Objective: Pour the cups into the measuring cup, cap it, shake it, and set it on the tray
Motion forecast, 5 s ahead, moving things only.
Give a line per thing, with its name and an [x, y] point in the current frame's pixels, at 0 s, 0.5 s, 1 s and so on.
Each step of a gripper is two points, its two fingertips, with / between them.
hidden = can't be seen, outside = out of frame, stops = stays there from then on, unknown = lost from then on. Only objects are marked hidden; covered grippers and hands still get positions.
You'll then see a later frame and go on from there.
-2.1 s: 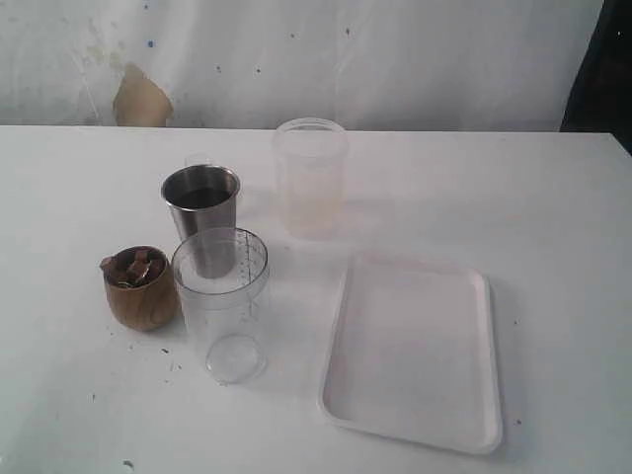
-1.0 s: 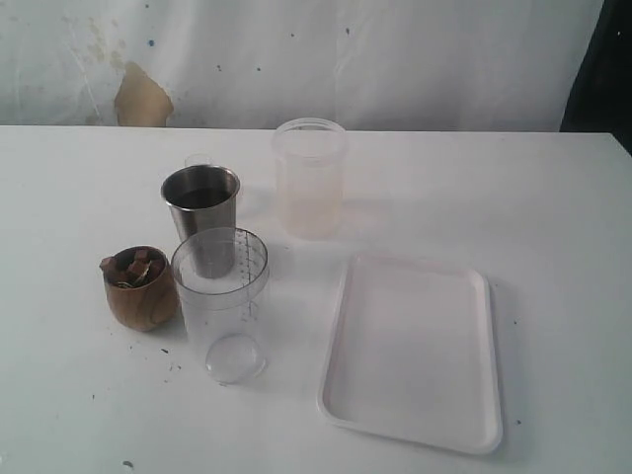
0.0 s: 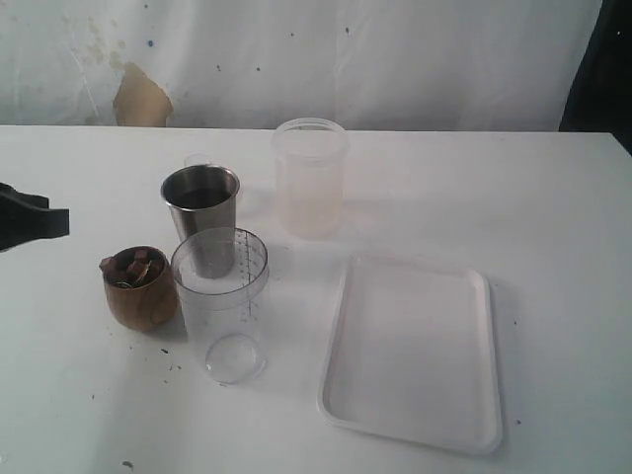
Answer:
wooden cup: [140, 288] [140, 288] [140, 288] [140, 288] [140, 288] [129, 276] [84, 226] [66, 188] [93, 188] [118, 188] [134, 183]
brown and gold pieces: [133, 271] [133, 271] [133, 271] [133, 271] [133, 271] [121, 259] [73, 206] [59, 169] [102, 177] [142, 194] [166, 203]
robot's left gripper: [37, 203]/[37, 203] outside [26, 101]/[26, 101] [69, 300]/[122, 316] [103, 274]/[166, 301] [133, 271]/[178, 292] [69, 186]/[125, 202] [43, 154]/[115, 186] [69, 144]/[141, 210] [118, 145]/[165, 222] [122, 147]/[156, 228]

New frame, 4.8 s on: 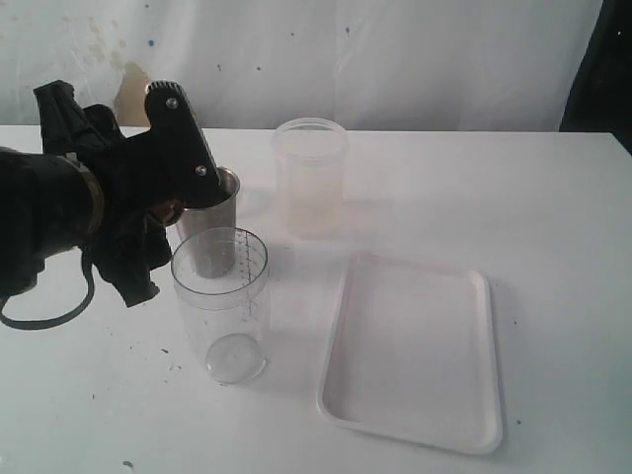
wooden cup: [133, 188] [137, 181] [150, 192] [153, 188] [158, 179] [178, 163] [193, 177] [135, 172] [28, 175] [3, 235] [4, 247]
brown and gold pieces: [161, 205] [181, 222] [224, 332] [233, 354] [233, 354] [233, 354] [233, 345] stops
robot's left gripper: [120, 151]/[155, 231] [130, 139]/[157, 224] [152, 162]/[157, 247] [158, 151]/[152, 236] [181, 145]/[155, 227] [214, 129]/[168, 202] [232, 152]/[175, 213] [150, 130]/[140, 215] outside/[77, 181] outside/[25, 218] outside/[45, 206]

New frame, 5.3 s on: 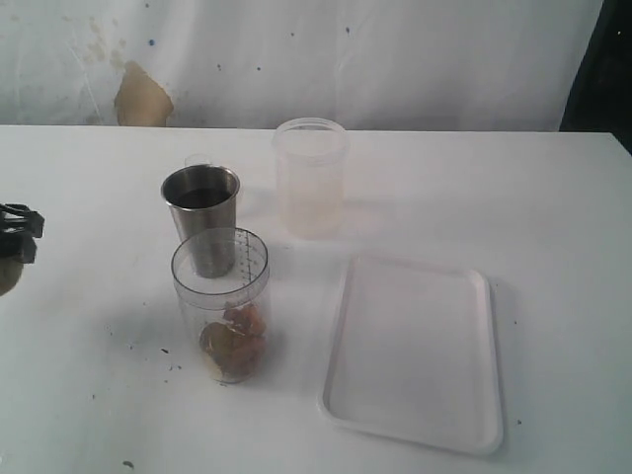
wooden cup: [5, 254] [33, 234] hidden [101, 251] [104, 266] [109, 284] [111, 291] stops
robot's left gripper: outside/[29, 251] [13, 228]/[72, 225] outside [78, 213]/[127, 232] [113, 268]/[150, 298] [97, 234]/[148, 269] [105, 168]/[160, 218] [132, 160]/[186, 199] [153, 185]/[201, 224] [179, 175]/[231, 219] [182, 189]/[234, 226]

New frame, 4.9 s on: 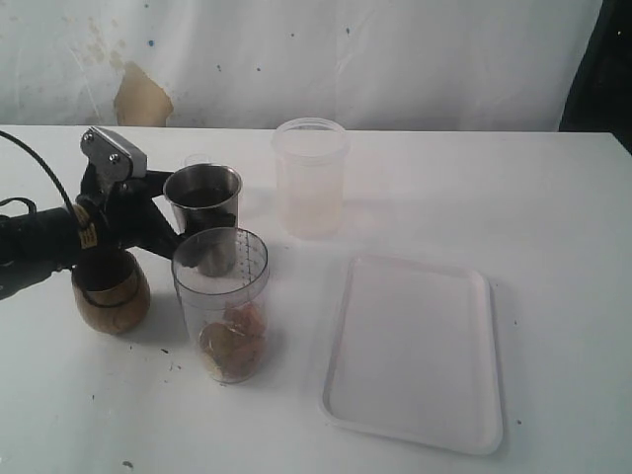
steel cup: [205, 218] [204, 215] [201, 208] [188, 184] [131, 158] [85, 165] [126, 201] [146, 213] [146, 205] [142, 201] [140, 199]
robot's left gripper: [180, 182]/[232, 221] [186, 183]/[238, 212] [193, 184]/[233, 206] [191, 145]/[232, 165] [127, 100]/[175, 136] [77, 123]/[135, 170] [114, 161]/[165, 222] [132, 168]/[175, 243] [129, 150]/[169, 228] [131, 147]/[166, 228] [134, 143]/[164, 227]

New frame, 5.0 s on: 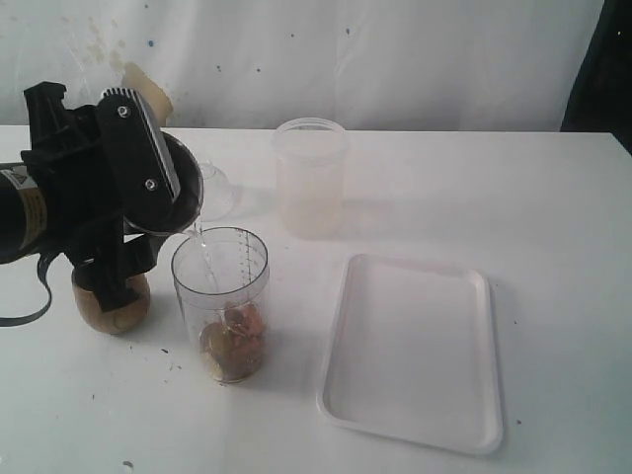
steel cup: [140, 199] [141, 195] [139, 188] [140, 182] [144, 180] [154, 161] [84, 125] [120, 154] [157, 189] [145, 208] [145, 208]
robot's left gripper: [134, 143]/[164, 227] [137, 135]/[162, 221] [143, 126]/[161, 213] [147, 120]/[161, 208] [137, 128]/[167, 213] [143, 125]/[203, 170] [65, 94]/[119, 112] [112, 120]/[155, 145] [165, 162]/[185, 193] [153, 181]/[168, 212] [152, 180]/[168, 211]

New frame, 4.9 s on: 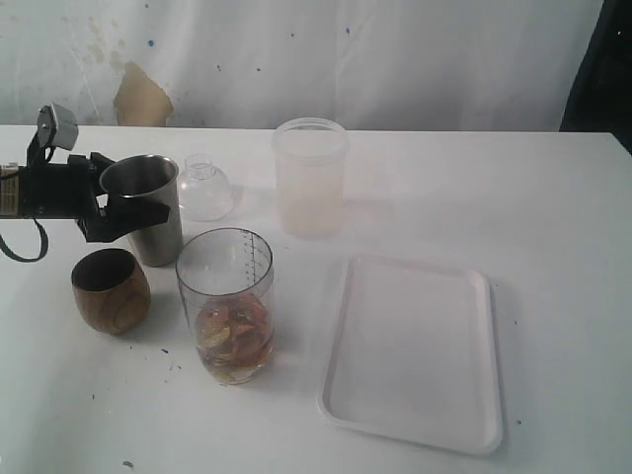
clear domed lid: [203, 189] [203, 189] [203, 189] [203, 189] [203, 189] [203, 189] [203, 189] [203, 189] [202, 182] [188, 145] [163, 79]
robot's left gripper: [153, 180]/[168, 211] [149, 164]/[166, 200] [129, 111]/[150, 151] [120, 30]/[166, 36] outside/[84, 15] [119, 75]/[173, 88] [174, 129]/[220, 142] [179, 162]/[223, 175] [187, 162]/[216, 171] [175, 106]/[206, 116] [132, 18]/[170, 29]

